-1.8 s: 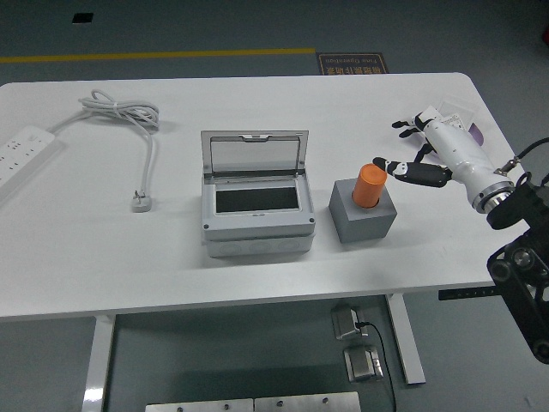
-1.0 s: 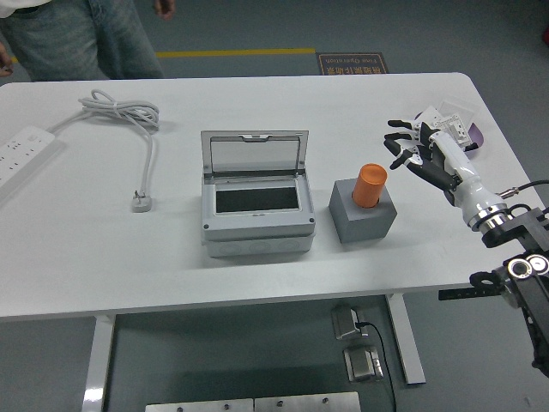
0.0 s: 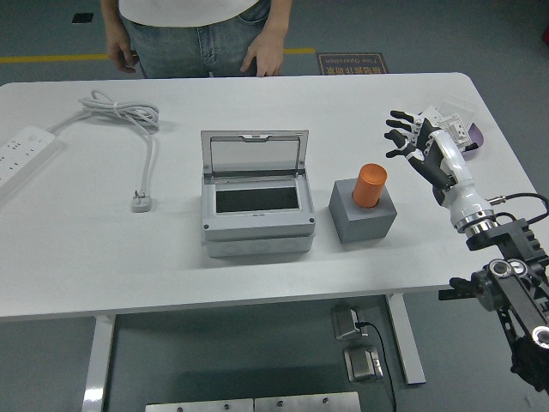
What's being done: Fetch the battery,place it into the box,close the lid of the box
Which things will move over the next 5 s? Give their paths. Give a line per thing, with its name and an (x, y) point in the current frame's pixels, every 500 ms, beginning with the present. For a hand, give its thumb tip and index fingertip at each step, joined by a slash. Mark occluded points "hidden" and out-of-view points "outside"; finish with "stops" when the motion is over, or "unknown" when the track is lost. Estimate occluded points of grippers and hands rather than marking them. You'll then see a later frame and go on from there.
white and black robot hand: (391, 131)/(391, 113) (375, 129)/(379, 107) (364, 142)/(370, 121) (353, 165)/(365, 134) (352, 176)/(358, 141) (347, 177)/(352, 142) (341, 181)/(347, 147) (344, 175)/(353, 144) (355, 168)/(350, 155) (362, 165)/(348, 161) (363, 166)/(347, 166)
human hand on the left: (134, 62)/(134, 72) (166, 58)/(158, 63) (192, 83)/(183, 90) (190, 89)/(184, 93) stops
human hand on the right: (242, 70)/(259, 79) (278, 76)/(287, 88) (274, 82)/(289, 115) stops

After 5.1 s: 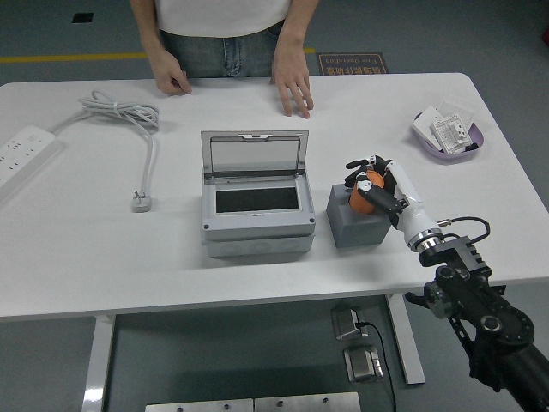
orange cylindrical battery: (367, 191) (367, 192) (367, 191) (367, 191) (365, 192) (369, 192) (374, 191) (376, 191) stops
gray block with round hole: (359, 215) (360, 215) (360, 215) (360, 215) (360, 215) (364, 215) (370, 215) stops
white and black robot hand: (363, 167)/(347, 167) (361, 166)/(346, 167) (345, 169)/(347, 149) (343, 164)/(348, 144) (340, 168)/(344, 151) (340, 175)/(347, 153) (341, 184)/(352, 153) (343, 183)/(357, 151) (357, 175)/(361, 150) (363, 171)/(360, 154) (365, 170)/(358, 158)

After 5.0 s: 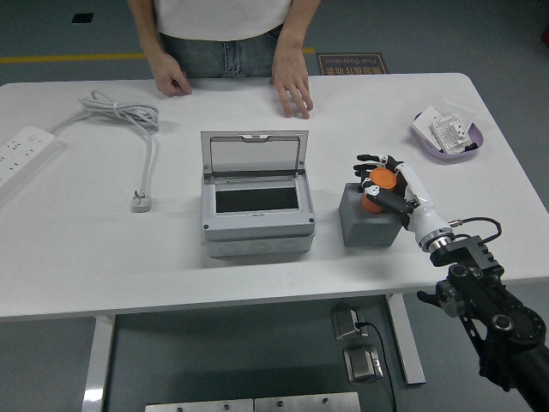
orange cylindrical battery: (378, 191) (378, 191) (379, 189) (379, 174) (357, 156) (319, 153) (295, 166) (276, 166) (273, 168) (272, 173) (283, 193)
white and black robot hand: (365, 170)/(358, 158) (363, 171)/(357, 169) (365, 165)/(358, 163) (363, 149)/(355, 147) (333, 138)/(326, 135) (292, 148)/(284, 146) (268, 164)/(260, 163) (247, 166)/(239, 165) (246, 170)/(236, 168) (247, 181)/(232, 169) (229, 197)/(230, 166)
human hand on the left: (190, 90)/(184, 93) (190, 90)/(184, 93) (190, 90)/(184, 93) (194, 90)/(187, 94) (213, 100)/(205, 109) (230, 136)/(230, 157) (231, 137)/(233, 163) stops
human hand on the right: (271, 83)/(288, 117) (271, 83)/(288, 117) (234, 104)/(240, 126) (238, 133)/(246, 163) (243, 130)/(248, 165) (246, 127)/(248, 165) stops

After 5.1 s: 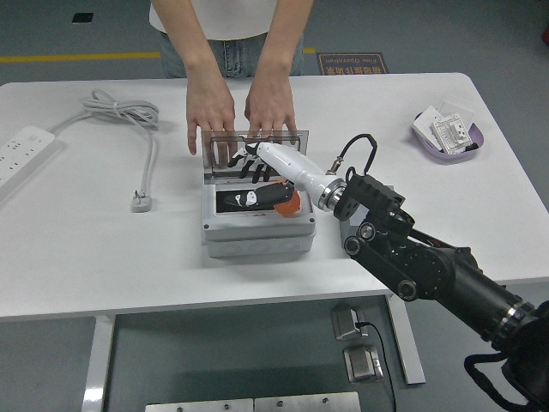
orange cylindrical battery: (286, 198) (285, 198) (285, 198) (285, 198) (268, 197) hidden hidden hidden hidden hidden hidden
transparent hinged box lid: (255, 154) (255, 154) (255, 154) (255, 154) (255, 154) (255, 154) (255, 154) (255, 154) (255, 154) (255, 156) (255, 167)
white and black robot hand: (224, 200)/(229, 166) (226, 188)/(232, 150) (237, 187)/(242, 152) (279, 173)/(285, 139) (327, 133)/(335, 106) (321, 117)/(329, 90) (303, 103)/(313, 80) (294, 107)/(305, 89) (274, 124)/(284, 108) (262, 140)/(269, 124) (245, 161)/(256, 142)
human hand on the right: (249, 127)/(249, 165) (249, 127)/(249, 165) (323, 151)/(331, 164) (307, 194)/(305, 207) (316, 168)/(306, 178) (269, 120)/(269, 135) (259, 125)/(264, 156) (257, 127)/(262, 164) stops

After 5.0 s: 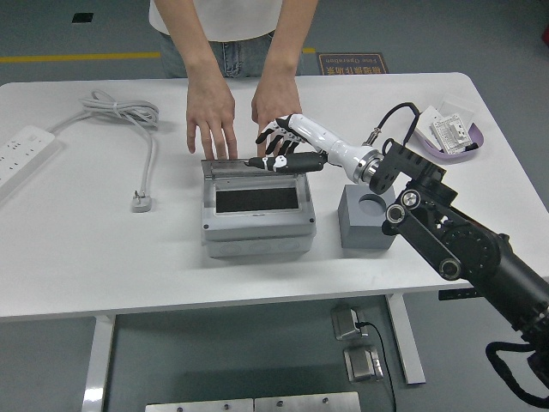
transparent hinged box lid: (255, 167) (256, 176) (257, 199) stops
white and black robot hand: (245, 161)/(256, 142) (244, 174)/(251, 154) (256, 180)/(263, 161) (291, 147)/(299, 125) (373, 126)/(383, 109) (411, 162)/(426, 147) (408, 193)/(433, 137) (397, 219)/(406, 147) (398, 220)/(398, 151) (394, 199)/(399, 130) (397, 134)/(436, 67)
human hand on the left: (229, 138)/(233, 165) (229, 138)/(233, 165) (229, 138)/(233, 165) (173, 76)/(166, 87) (64, 8)/(63, 15) outside outside outside outside outside outside
human hand on the right: (256, 125)/(262, 164) (256, 124)/(261, 164) (256, 123)/(261, 164) (254, 130)/(262, 162) (118, 37)/(113, 46) outside outside outside outside outside outside

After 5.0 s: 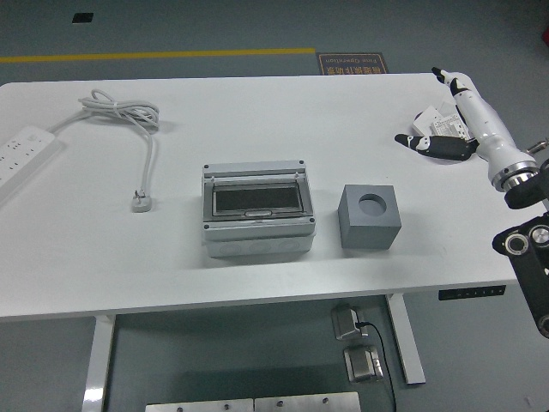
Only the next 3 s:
white and black robot hand: (395, 137)/(433, 70) (421, 90)/(470, 35) (445, 83)/(479, 40) (464, 87)/(488, 52) (475, 93)/(497, 60) (484, 98)/(503, 66) (487, 98)/(502, 70)

